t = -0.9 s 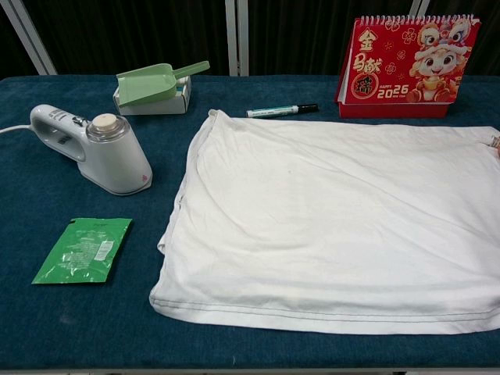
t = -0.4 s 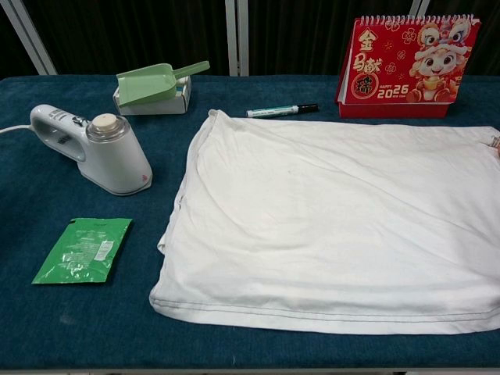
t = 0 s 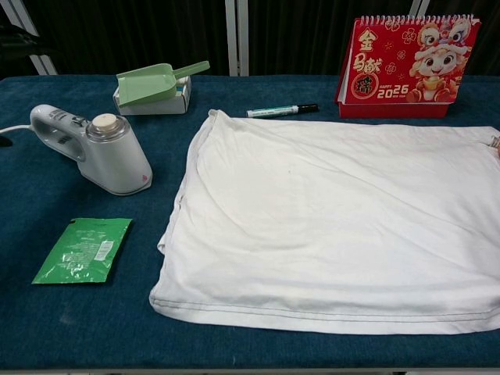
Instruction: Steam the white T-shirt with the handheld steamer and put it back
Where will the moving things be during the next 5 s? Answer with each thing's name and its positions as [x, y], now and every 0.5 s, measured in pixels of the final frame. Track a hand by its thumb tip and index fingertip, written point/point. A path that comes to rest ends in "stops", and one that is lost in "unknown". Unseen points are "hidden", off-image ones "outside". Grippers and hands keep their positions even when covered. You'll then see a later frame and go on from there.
white handheld steamer: [100, 151] [100, 151] [100, 151] [100, 152] [99, 157] [94, 153] [99, 132] [184, 139] [245, 180] [207, 159] [192, 152]
left robot hand: [12, 144]/[59, 53] [56, 152]/[103, 112] [58, 162]/[103, 120] [64, 168]/[101, 129] [74, 170]/[96, 140] [74, 168]/[86, 140] [81, 156]/[86, 120] [157, 159]/[168, 125] [214, 186]/[237, 160] [184, 170]/[203, 146] [168, 170]/[181, 141]
right robot hand: outside outside outside outside outside outside [498, 191]/[490, 172] [498, 231]/[459, 214] [497, 241]/[450, 227] [497, 241]/[450, 227] [496, 237]/[449, 220]

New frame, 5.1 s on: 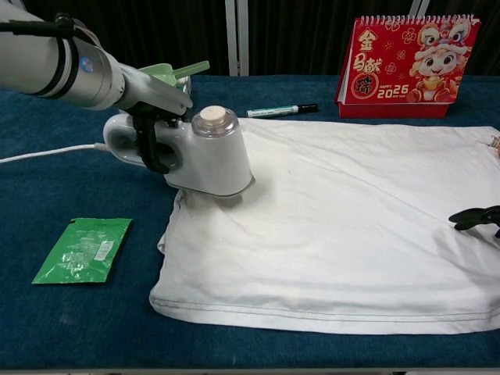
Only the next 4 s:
white handheld steamer: [191, 152] [267, 196] [262, 178] [250, 174] [251, 216] [217, 160] [118, 125] [93, 145] [97, 146]
left robot hand: [167, 171]/[180, 141] [238, 208]/[257, 179] [237, 191]/[253, 164] [228, 190]/[241, 163] [220, 224]/[244, 195] [190, 176]/[206, 144] [102, 148]/[108, 117] [70, 158]/[84, 118] [55, 151]/[87, 88]
right robot hand: [495, 236]/[448, 219] [498, 240]/[451, 224] [498, 240]/[452, 223] [498, 240]/[452, 223] [498, 240]/[453, 223] [498, 220]/[474, 201] outside outside outside

